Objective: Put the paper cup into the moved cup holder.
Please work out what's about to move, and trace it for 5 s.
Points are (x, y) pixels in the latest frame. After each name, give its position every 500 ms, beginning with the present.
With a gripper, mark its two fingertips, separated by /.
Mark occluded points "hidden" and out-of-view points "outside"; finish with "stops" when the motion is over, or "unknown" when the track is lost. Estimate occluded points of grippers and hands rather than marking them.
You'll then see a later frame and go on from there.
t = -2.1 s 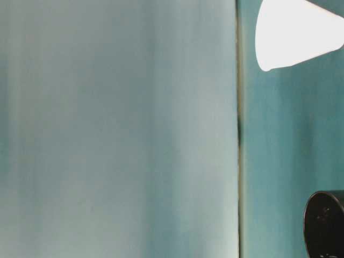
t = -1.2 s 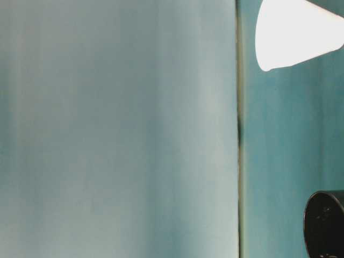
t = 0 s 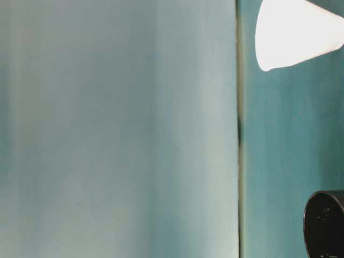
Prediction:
black cup holder with handle: (328, 228) (328, 228) (328, 228) (328, 228) (328, 228) (328, 228) (327, 219) (326, 209) (321, 188) (309, 146) (296, 104)
right gripper: outside outside outside outside outside outside outside outside (309, 232)/(317, 234) (284, 183)/(292, 184) (260, 134)/(268, 135)

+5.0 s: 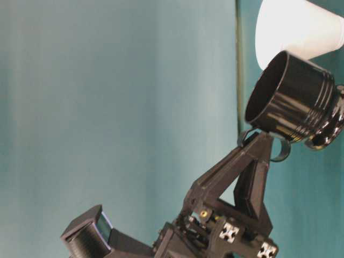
black cup holder with handle: (296, 103) (304, 103) (314, 105) (315, 110) (312, 113) stops
left gripper: outside outside outside outside outside outside outside outside (220, 18)/(217, 6) (258, 31)/(250, 17) (296, 27)/(285, 15)
right gripper: (260, 133)/(268, 134) (269, 132)/(277, 133) (303, 140)/(312, 142) (320, 147)/(330, 148) (316, 149)/(326, 151) (317, 152)/(335, 153) (312, 159)/(340, 160) (295, 180)/(324, 186) (274, 212)/(298, 225) (270, 219)/(292, 232) (272, 223)/(293, 236)

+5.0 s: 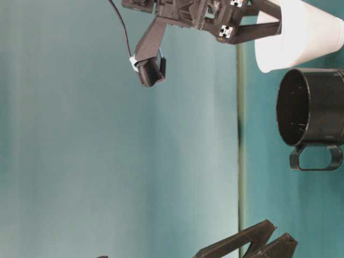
white paper cup: (294, 34) (294, 34) (244, 30) (205, 78) (221, 97) (251, 101) (281, 106) (282, 107) stops
left gripper: (298, 26)/(288, 15) (291, 34)/(287, 28) (233, 27)/(231, 23) (192, 72)/(189, 68) (213, 90)/(210, 86) (249, 95)/(246, 91) (285, 100)/(282, 97) (283, 106)/(275, 92) (279, 111)/(266, 87) (263, 114)/(254, 89) (246, 114)/(242, 89)

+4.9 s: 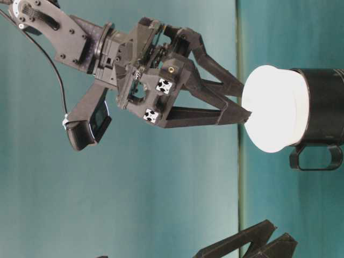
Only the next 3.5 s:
left gripper: (250, 116)/(246, 90) (223, 103)/(224, 80) (201, 81)/(204, 64) (202, 71)/(203, 59) (203, 61)/(201, 55) (203, 55)/(199, 52) stops

